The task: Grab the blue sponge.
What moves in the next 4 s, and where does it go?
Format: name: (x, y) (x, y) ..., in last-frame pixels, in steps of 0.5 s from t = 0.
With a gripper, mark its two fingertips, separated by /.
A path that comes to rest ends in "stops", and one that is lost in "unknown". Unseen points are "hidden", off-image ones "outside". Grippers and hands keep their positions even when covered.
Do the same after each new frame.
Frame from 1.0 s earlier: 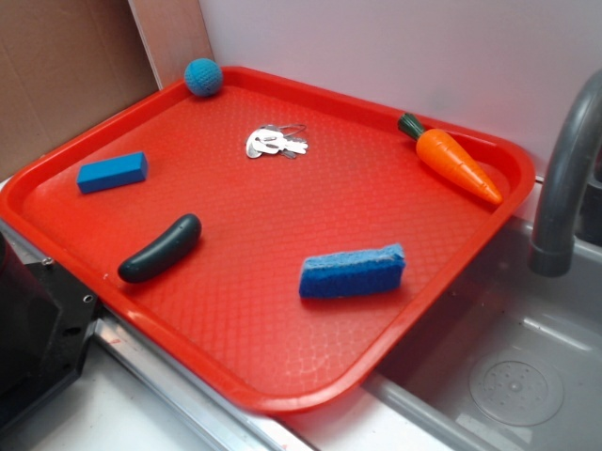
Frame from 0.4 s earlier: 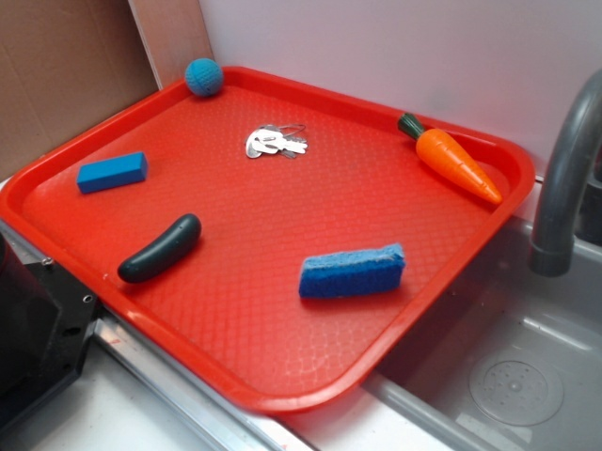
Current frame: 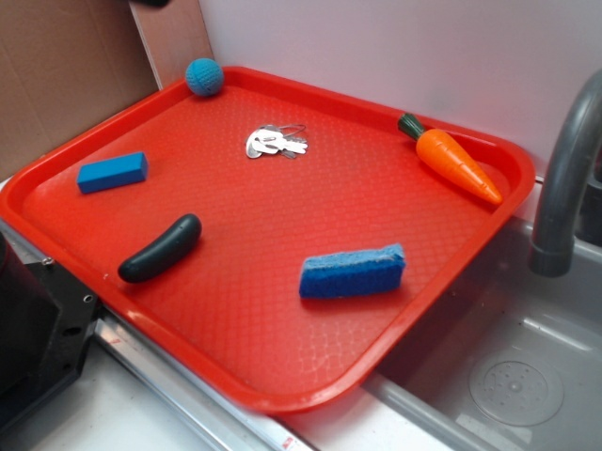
blue sponge: (352, 272) (352, 272) (352, 272) (352, 272) (352, 272) (352, 272) (352, 272) (356, 266) (352, 211)
robot's right gripper: outside outside (375, 29)/(411, 71) (362, 72)/(392, 121) (339, 65)/(373, 115) (377, 202)/(394, 259) (359, 263)/(377, 321) (348, 280)/(358, 314) (346, 217)/(363, 247)

